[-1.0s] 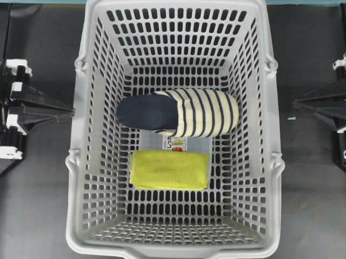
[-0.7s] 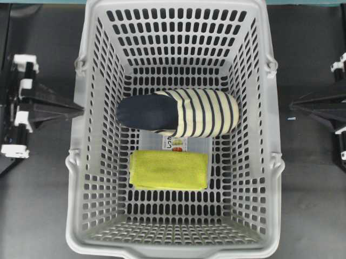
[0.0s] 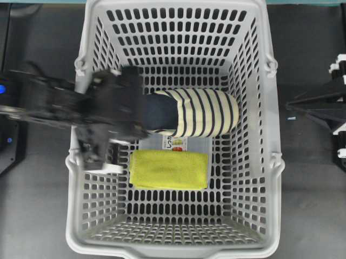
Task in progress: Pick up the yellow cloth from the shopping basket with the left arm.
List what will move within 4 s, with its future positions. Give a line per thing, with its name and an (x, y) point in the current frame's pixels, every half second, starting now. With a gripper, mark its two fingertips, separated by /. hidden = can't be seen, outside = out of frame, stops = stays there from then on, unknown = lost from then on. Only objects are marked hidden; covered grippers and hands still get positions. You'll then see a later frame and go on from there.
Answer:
yellow cloth: (169, 170) (169, 170) (169, 170) (165, 170) (163, 151) (164, 135) (164, 127) (165, 121) (165, 121)
left gripper: (123, 112)/(117, 151) (161, 133)/(155, 174) (163, 148)/(158, 190) (160, 157)/(158, 173) (158, 140)/(157, 147) (157, 123)/(156, 130) (156, 116)/(155, 123) (155, 111)/(154, 117) (155, 111)/(154, 117)
right gripper: (286, 103)/(286, 107) (284, 85)/(287, 118) (284, 85)/(287, 118) (284, 85)/(287, 118) (285, 85)/(287, 118) (286, 85)/(287, 119) stops

